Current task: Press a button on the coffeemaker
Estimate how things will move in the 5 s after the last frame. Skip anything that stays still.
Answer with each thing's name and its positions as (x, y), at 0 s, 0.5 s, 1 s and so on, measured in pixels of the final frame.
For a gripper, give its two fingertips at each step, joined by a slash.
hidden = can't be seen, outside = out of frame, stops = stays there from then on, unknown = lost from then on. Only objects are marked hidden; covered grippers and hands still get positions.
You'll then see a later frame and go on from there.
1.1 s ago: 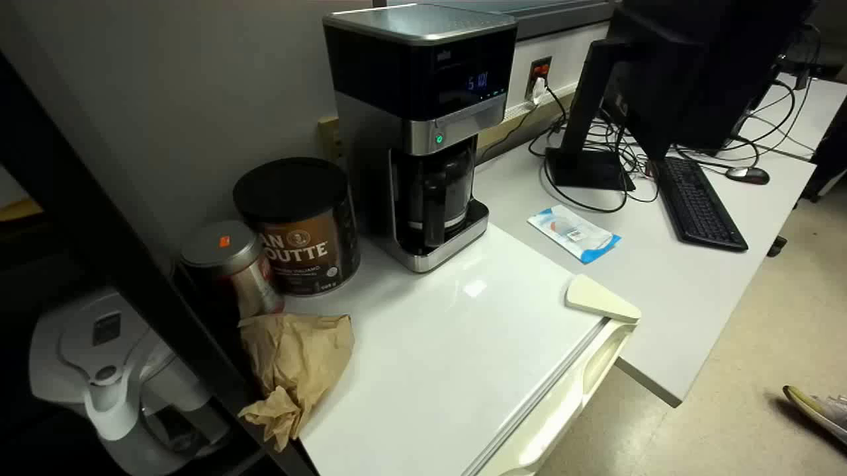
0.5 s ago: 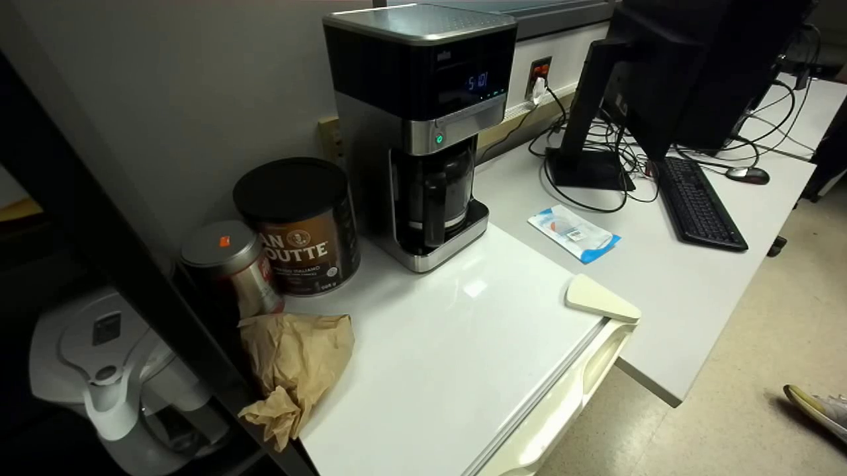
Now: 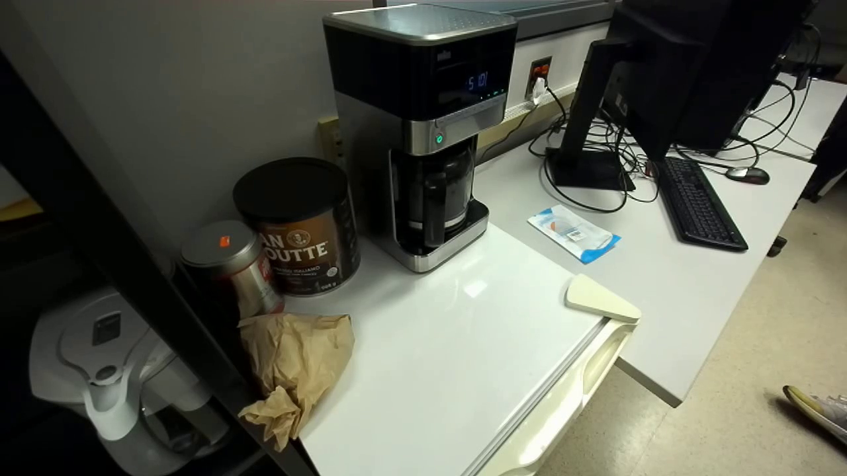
gripper: outside outside outside outside outside (743, 59)/(750, 82) (656, 69)/(656, 71) (591, 86)/(591, 87) (550, 99)/(550, 100) (524, 105)/(524, 106) (506, 99)/(507, 100)

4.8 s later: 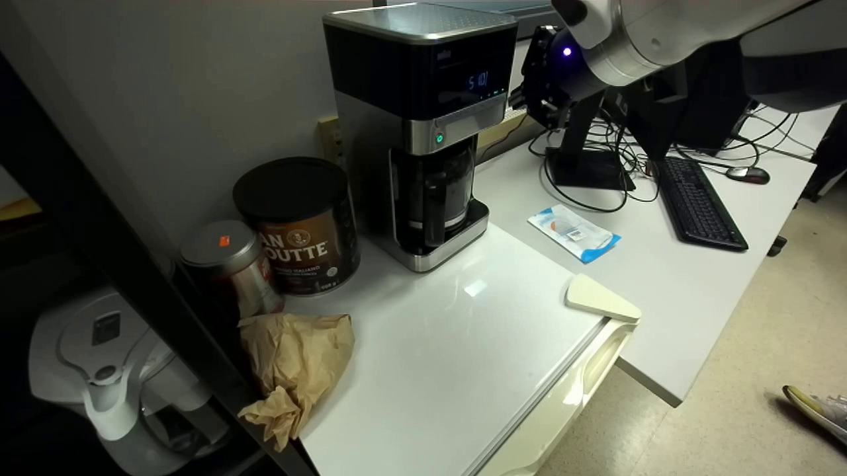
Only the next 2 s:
gripper: (512, 102)/(512, 103) (506, 99)/(506, 100) (502, 107)/(502, 107) (518, 127)/(519, 128) (550, 128)/(550, 129)

